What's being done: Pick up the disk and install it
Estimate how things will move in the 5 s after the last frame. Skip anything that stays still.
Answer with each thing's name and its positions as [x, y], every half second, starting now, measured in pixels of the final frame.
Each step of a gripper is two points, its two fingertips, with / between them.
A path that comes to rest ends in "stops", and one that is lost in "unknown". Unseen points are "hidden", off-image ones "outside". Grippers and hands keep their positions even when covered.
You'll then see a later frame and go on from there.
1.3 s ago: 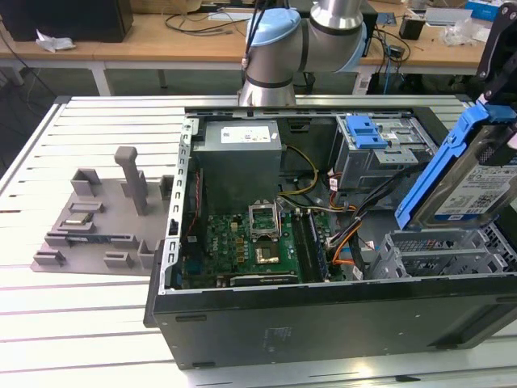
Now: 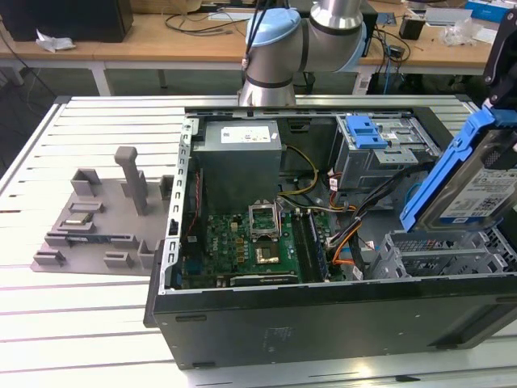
hard disk in blue caddy: [482, 171] [480, 177] [478, 183] [475, 189] [469, 196] [463, 204] [457, 211] [451, 218] [448, 225] [446, 227] [428, 252]
black two-finger gripper: [484, 156]/[490, 165] [481, 162]/[487, 171] [478, 168]/[485, 176] [475, 174]/[481, 183] [469, 181]/[475, 190] [463, 189]/[470, 198] [458, 196]/[464, 205] [452, 204]/[458, 213] [448, 210]/[454, 219] [446, 213]/[452, 221] [436, 207]/[453, 224]

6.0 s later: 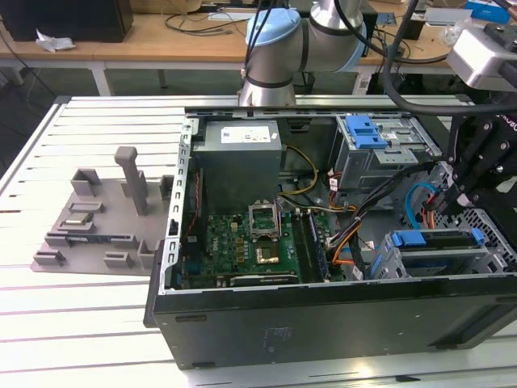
black two-finger gripper: [442, 209]/[447, 214] [444, 206]/[448, 211] [451, 203]/[455, 208] [458, 201]/[463, 205] [455, 194]/[460, 198] [454, 190]/[459, 194] [452, 186]/[462, 198] [448, 181]/[464, 204] [443, 180]/[455, 198] [441, 183]/[451, 199] [442, 190]/[450, 202]

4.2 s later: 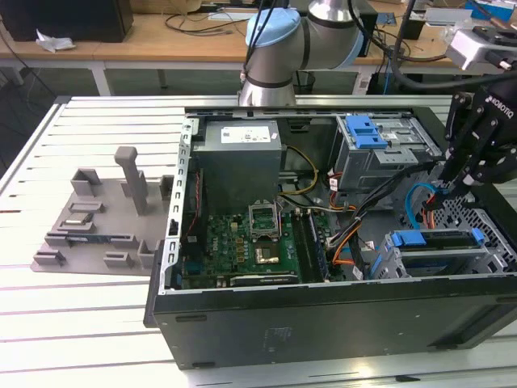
red and orange power cable: [430, 212] [430, 212] [431, 213] [431, 213] [432, 213] [433, 215] [435, 216] [436, 218] [438, 220] stops
black two-finger gripper: [441, 179]/[452, 196] [442, 186]/[451, 200] [442, 192]/[450, 203] [443, 199]/[449, 207] [443, 205]/[448, 210] [444, 211]/[448, 215] [445, 216]/[449, 220] [446, 221]/[450, 225] [447, 226]/[451, 230] [449, 228]/[453, 233] [451, 223]/[458, 232]

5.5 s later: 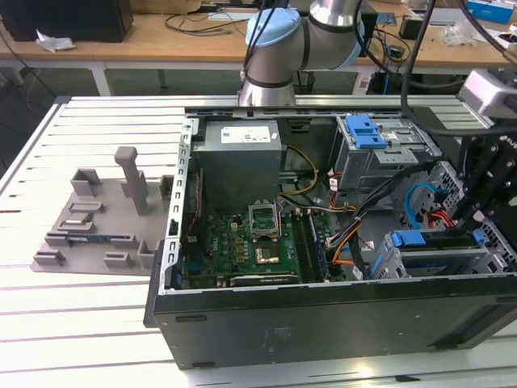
black two-finger gripper: [454, 217]/[462, 230] [457, 211]/[467, 225] [460, 205]/[471, 220] [463, 199]/[476, 215] [466, 192]/[481, 210] [453, 192]/[466, 208] [439, 192]/[450, 205] [435, 195]/[443, 203] [436, 199]/[440, 203] [437, 204]/[441, 208] [438, 210]/[442, 214]

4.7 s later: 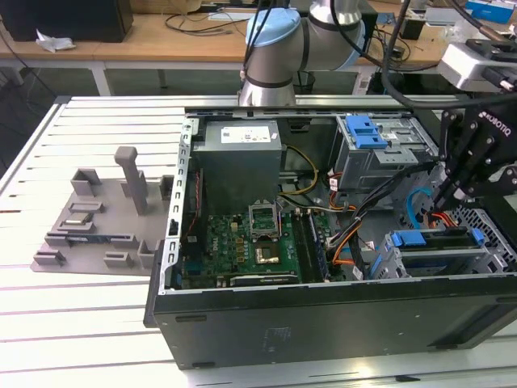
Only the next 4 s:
black two-finger gripper: [437, 206]/[441, 210] [438, 213]/[442, 217] [439, 220]/[443, 224] [439, 226]/[443, 230] [439, 230]/[443, 234] [438, 231]/[442, 235] stops

